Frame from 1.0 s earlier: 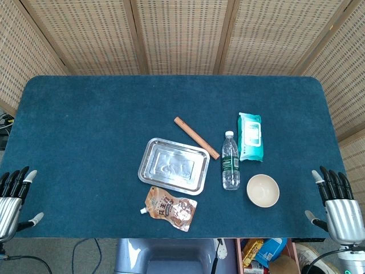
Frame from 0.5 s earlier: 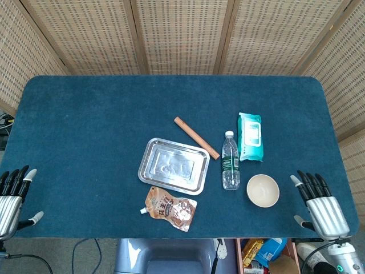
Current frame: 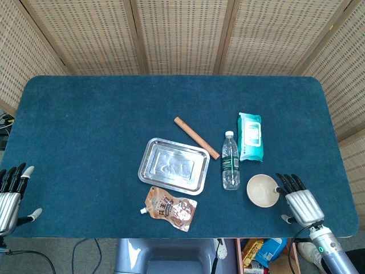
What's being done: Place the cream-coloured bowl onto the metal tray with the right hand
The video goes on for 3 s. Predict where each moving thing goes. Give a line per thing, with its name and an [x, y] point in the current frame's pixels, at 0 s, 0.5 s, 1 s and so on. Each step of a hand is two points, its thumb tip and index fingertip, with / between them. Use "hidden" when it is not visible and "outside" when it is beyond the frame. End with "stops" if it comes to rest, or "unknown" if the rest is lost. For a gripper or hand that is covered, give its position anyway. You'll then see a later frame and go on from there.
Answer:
cream-coloured bowl: [263, 191] [263, 191] [257, 184] [194, 168] [173, 154] [177, 157] [180, 159]
left robot hand: [40, 210]/[33, 167] [40, 209]/[31, 166] [40, 208]/[31, 165] [39, 205]/[31, 163] [36, 203]/[26, 161] stops
right robot hand: [283, 216]/[276, 190] [269, 206]/[266, 195] [265, 201]/[262, 190] [204, 181]/[200, 172] [181, 166]/[176, 156] [186, 167]/[180, 157] [194, 165]/[184, 149]

